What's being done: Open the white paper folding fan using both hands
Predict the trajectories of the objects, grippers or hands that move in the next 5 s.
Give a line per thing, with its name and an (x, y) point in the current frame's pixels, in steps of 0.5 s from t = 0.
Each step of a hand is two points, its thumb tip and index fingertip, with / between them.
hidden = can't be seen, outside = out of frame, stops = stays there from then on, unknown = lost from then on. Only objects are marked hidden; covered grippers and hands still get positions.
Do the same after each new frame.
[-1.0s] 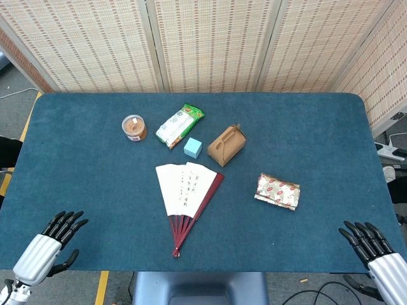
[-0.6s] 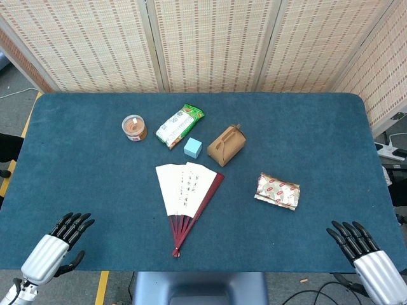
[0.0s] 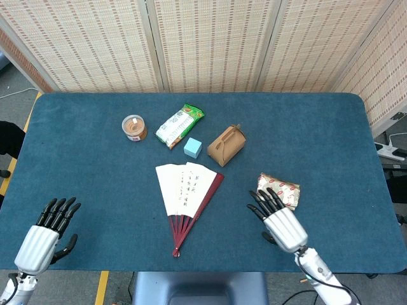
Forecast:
white paper folding fan: (186, 197) (186, 197) (186, 197) (185, 197) (183, 196) (178, 197) (166, 194) (155, 195) (149, 198) (148, 196) (167, 183)
left robot hand: (76, 235)/(80, 204) (71, 227)/(76, 197) (68, 223)/(71, 193) (67, 223)/(69, 192) (71, 225)/(75, 197) (88, 227)/(93, 204) (117, 214)/(114, 183) (134, 212)/(133, 185) (136, 211)/(138, 193) (129, 205)/(128, 193) (111, 199)/(116, 189)
right robot hand: (263, 233)/(247, 205) (224, 217)/(212, 198) (205, 213)/(196, 196) (200, 212)/(192, 195) (194, 210)/(187, 194) (185, 207)/(177, 192) (171, 202)/(167, 192) (157, 203)/(155, 194) (152, 205)/(150, 197) (156, 201)/(155, 194) (177, 196)/(175, 187)

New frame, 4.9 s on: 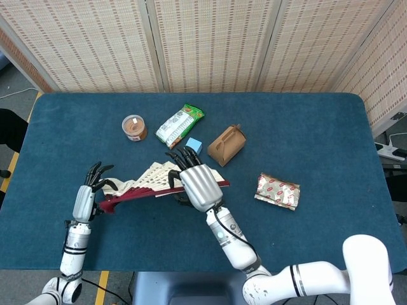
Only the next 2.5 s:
white paper folding fan: (165, 184) (173, 179) (178, 181) (190, 188) (202, 198) (206, 204)
left robot hand: (111, 200)/(117, 189) (109, 197)/(111, 187) (101, 198)/(103, 183) (91, 197)/(92, 176) (87, 198)/(86, 172) (83, 209)/(82, 180)
right robot hand: (174, 195)/(172, 187) (197, 200)/(193, 190) (216, 207)/(209, 194) (228, 213)/(214, 190) (252, 225)/(236, 197) (279, 234)/(261, 198)

